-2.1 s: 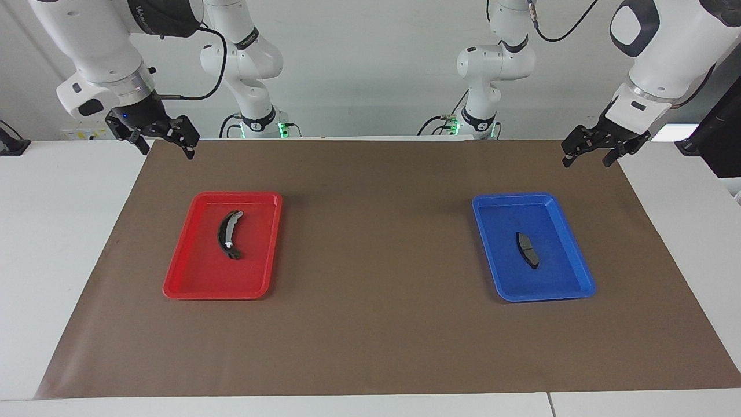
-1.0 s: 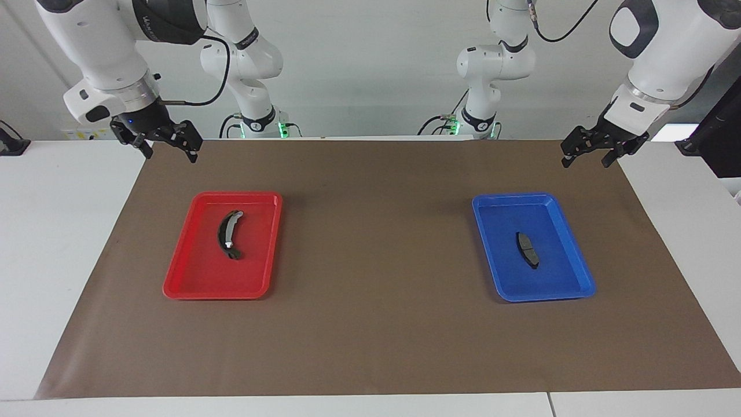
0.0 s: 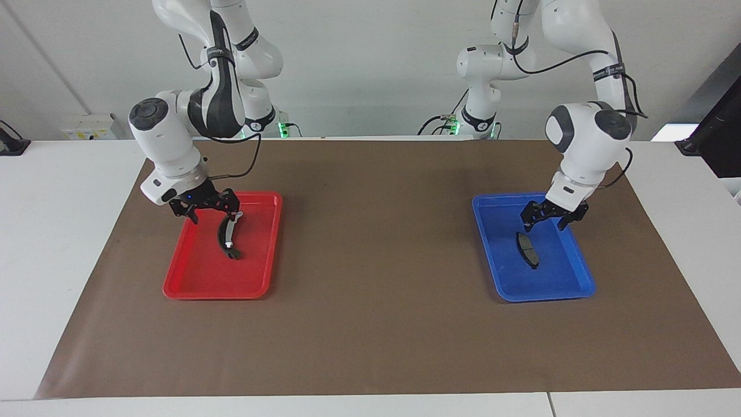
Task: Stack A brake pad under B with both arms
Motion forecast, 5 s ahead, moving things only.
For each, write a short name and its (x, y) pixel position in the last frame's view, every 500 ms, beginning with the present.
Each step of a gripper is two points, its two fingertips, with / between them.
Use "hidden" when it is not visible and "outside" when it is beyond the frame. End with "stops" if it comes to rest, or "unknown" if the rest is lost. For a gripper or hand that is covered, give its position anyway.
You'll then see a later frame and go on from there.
curved brake shoe with grey rib: (230, 234) (230, 234) (230, 234) (230, 234) (230, 233) (222, 232) (230, 231) (259, 230) (311, 235) (360, 244) (379, 248)
flat dark brake pad: (528, 249) (528, 249) (528, 249) (534, 241) (465, 242) (411, 245) (393, 247) stops
robot's left gripper: (531, 232)/(562, 230) (517, 251)/(547, 249) (522, 253)/(539, 251) (528, 241)/(541, 240) (458, 240)/(472, 240) (393, 246)/(406, 246) (382, 246)/(404, 247) (427, 240)/(461, 237) (521, 216)/(556, 209) (588, 172)/(628, 168) (585, 166)/(625, 163)
robot's right gripper: (198, 222)/(232, 219) (206, 236)/(239, 231) (210, 240)/(242, 235) (213, 238)/(241, 233) (222, 237)/(236, 234) (215, 233)/(230, 232) (212, 231)/(227, 231) (252, 228)/(268, 228) (299, 231)/(315, 231) (349, 242)/(364, 243) (366, 248)/(381, 249)

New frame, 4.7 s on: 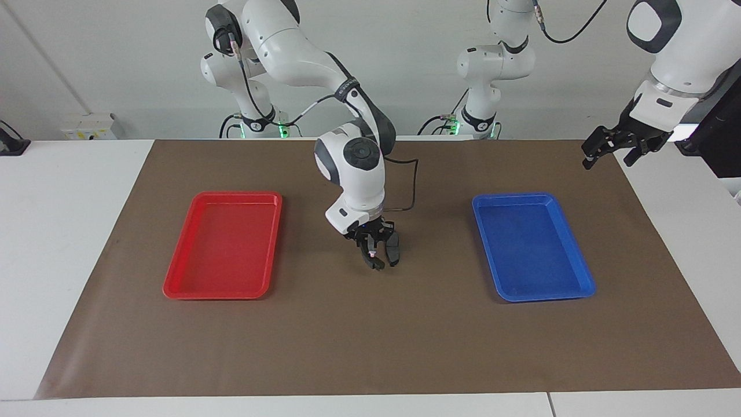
curved brake shoe with grey rib: (370, 248) (384, 248) (391, 249) stops
robot's right gripper: (360, 245)/(374, 246) (371, 247)/(386, 248) (376, 248)/(390, 249) (378, 251)/(393, 252) (379, 252)/(393, 253) (379, 253)/(394, 253) (370, 252)/(401, 253) (364, 248)/(395, 249) (347, 240)/(378, 242) (312, 233)/(346, 236) (217, 204)/(256, 210)

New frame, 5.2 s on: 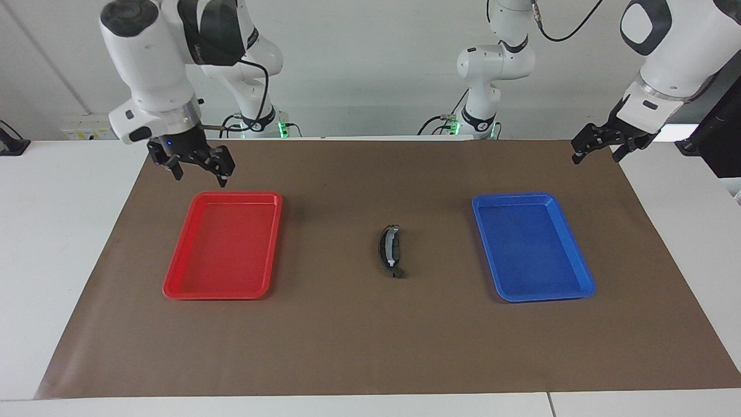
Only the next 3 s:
robot's right gripper: (181, 177)/(222, 184) (151, 138)/(192, 145) (157, 143)/(198, 149) stops

